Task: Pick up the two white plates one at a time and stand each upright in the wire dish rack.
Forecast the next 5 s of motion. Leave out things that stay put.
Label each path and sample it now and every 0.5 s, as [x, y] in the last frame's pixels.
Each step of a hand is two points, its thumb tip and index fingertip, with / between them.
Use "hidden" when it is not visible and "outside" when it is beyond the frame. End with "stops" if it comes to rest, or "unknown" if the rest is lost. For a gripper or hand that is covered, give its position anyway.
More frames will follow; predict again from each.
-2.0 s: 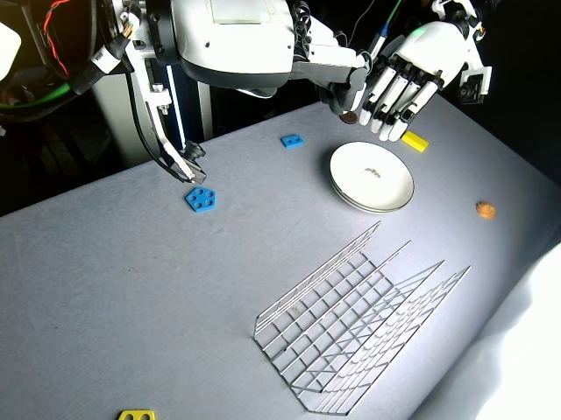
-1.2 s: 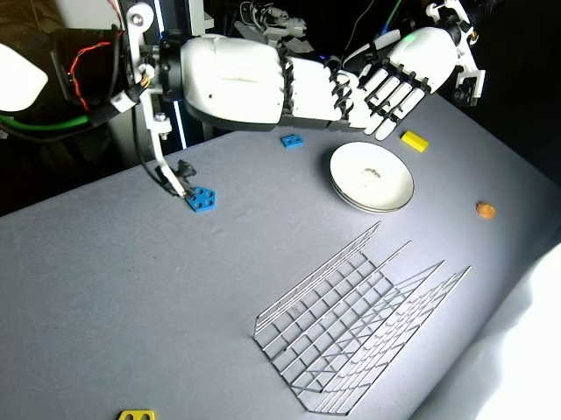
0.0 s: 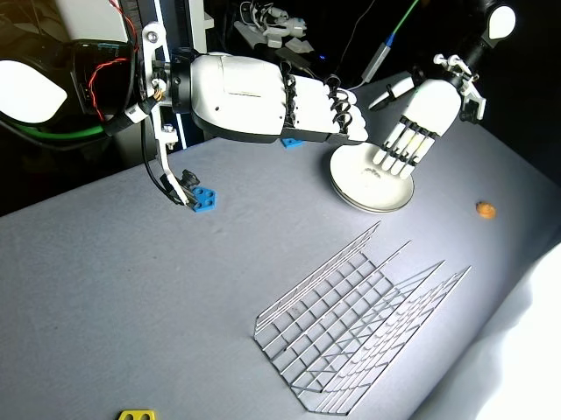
white plate with dark rim: [372, 176] [372, 176] [372, 176] [372, 176] [372, 176] [372, 176] [368, 179] [364, 183] [360, 186] stops
left robot hand: [268, 116]/[353, 108] [267, 116]/[352, 109] [267, 116]/[352, 109] [267, 116]/[353, 109] [268, 115]/[353, 108] [268, 118]/[352, 111] [270, 135]/[350, 115] [273, 156]/[349, 121] [279, 176]/[351, 130] [291, 189]/[365, 151] [306, 194]/[373, 155]
right robot hand: [369, 108]/[375, 163] [369, 108]/[374, 162] [368, 108]/[374, 161] [369, 106]/[374, 160] [366, 102]/[371, 157] [365, 105]/[368, 158] [357, 110]/[359, 163] [348, 115]/[349, 169] [340, 120]/[341, 174] stops

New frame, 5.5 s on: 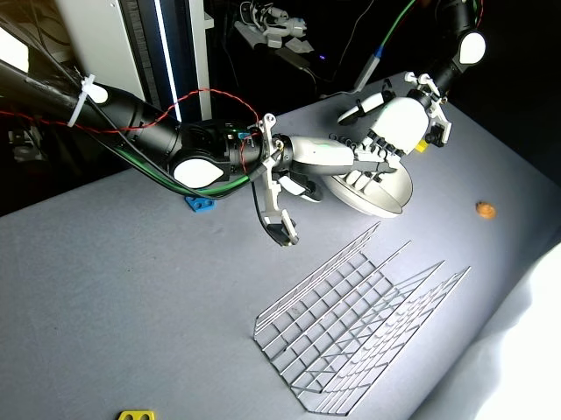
white plate with dark rim: [360, 186] [359, 190] [359, 189] [359, 189] [360, 186] [361, 178] [367, 161] [373, 148] [370, 156] [357, 170] [363, 178]
left robot hand: [320, 199]/[380, 160] [330, 209]/[352, 193] [329, 207]/[350, 192] [330, 206]/[349, 192] [334, 202]/[352, 186] [339, 181]/[364, 171] [340, 152]/[368, 145] [341, 126]/[372, 124] [339, 117]/[369, 125] [330, 132]/[361, 142] [335, 143]/[367, 155]
right robot hand: [338, 123]/[340, 176] [337, 123]/[341, 176] [339, 123]/[343, 176] [355, 113]/[367, 164] [376, 98]/[391, 153] [387, 87]/[405, 144] [392, 83]/[410, 143] [396, 81]/[415, 142] [395, 82]/[414, 143] [390, 88]/[408, 146] [385, 97]/[398, 154]

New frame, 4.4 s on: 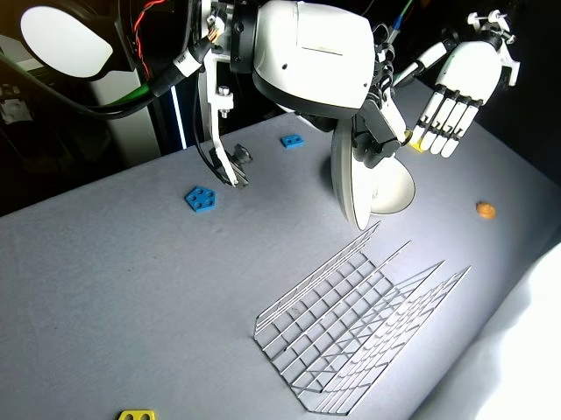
white plate with dark rim: [356, 169] [360, 173] [372, 198] [371, 209] [365, 241] [349, 275] [352, 289] [359, 296] [359, 306] [359, 316] [359, 325]
left robot hand: [330, 129]/[360, 140] [334, 140]/[366, 150] [341, 155]/[375, 175] [336, 171]/[379, 179] [323, 192]/[380, 199] [317, 232]/[371, 228] [331, 248]/[381, 250] [344, 260]/[391, 280] [348, 272]/[392, 300] [352, 284]/[394, 321] [357, 293]/[397, 339]
right robot hand: [391, 87]/[410, 144] [386, 95]/[400, 152] [380, 104]/[392, 162] [378, 109]/[390, 166] stops

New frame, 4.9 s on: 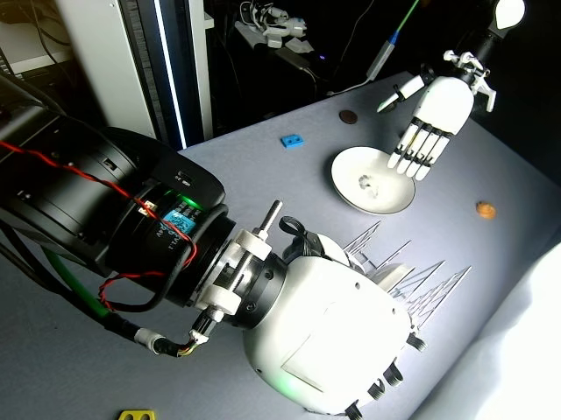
white plate with dark rim: [373, 180] [373, 180] [373, 180] [373, 180] [373, 180] hidden [390, 179] stops
left robot hand: [356, 293]/[394, 337] [360, 293]/[409, 345] [363, 293]/[421, 352] [366, 293]/[439, 352] [372, 279]/[490, 328] [362, 212]/[497, 213] [331, 193]/[451, 182] [332, 188]/[423, 161] [336, 189]/[412, 157] [348, 201]/[421, 174] [359, 194]/[419, 171]

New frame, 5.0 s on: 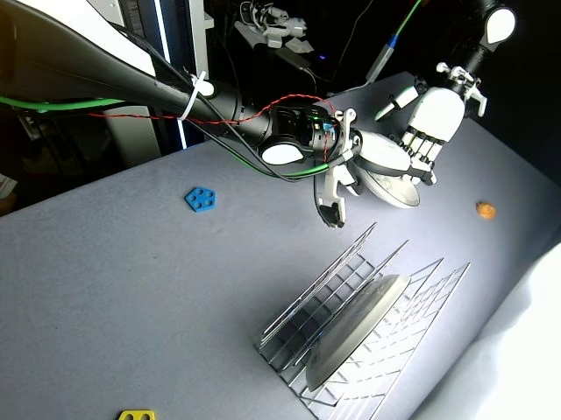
white plate with dark rim: [386, 178] [386, 178] [385, 180] [375, 178] [366, 172] [371, 167] [376, 161] [370, 181] [358, 216] [355, 238] [356, 257]
left robot hand: [359, 194]/[419, 171] [361, 193]/[400, 181] [359, 193]/[386, 187] [348, 191]/[373, 186] [340, 178]/[367, 173] [347, 155]/[376, 157] [355, 132]/[386, 140] [350, 145]/[388, 153] [336, 181]/[383, 186] [336, 204]/[380, 210] [340, 223]/[381, 233]
right robot hand: [375, 120]/[387, 171] [374, 120]/[389, 172] [380, 120]/[397, 172] [393, 117]/[414, 171] [405, 113]/[430, 170] [407, 112]/[428, 169] [409, 112]/[426, 169] [406, 112]/[423, 169] [400, 113]/[419, 169] [397, 113]/[416, 169] [396, 114]/[415, 170]

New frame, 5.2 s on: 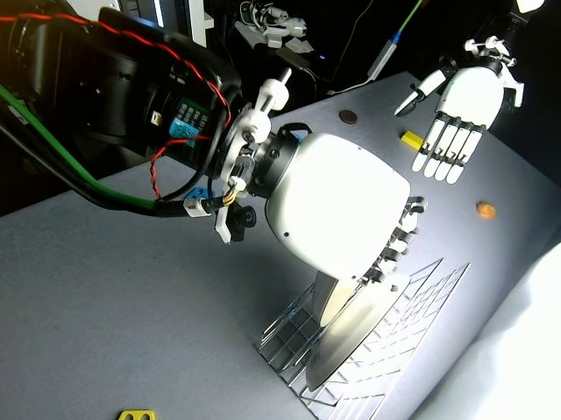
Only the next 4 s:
white plate with dark rim: [359, 333] [361, 336] [368, 344] [370, 341] [366, 338] [362, 334] stops
white plate with dark rim: [356, 264] [347, 275] stops
left robot hand: [342, 232]/[383, 242] [335, 245]/[373, 261] [333, 249]/[381, 270] [333, 245]/[391, 270] [331, 236]/[416, 250] [329, 226]/[441, 230] [319, 218]/[451, 219] [281, 212]/[400, 243] [270, 212]/[367, 252]
right robot hand: [395, 115]/[415, 171] [394, 115]/[414, 171] [394, 115]/[414, 171] [394, 115]/[412, 171] [393, 114]/[411, 171] [392, 113]/[409, 171] [390, 112]/[407, 170] [385, 112]/[399, 169] [383, 112]/[395, 168]

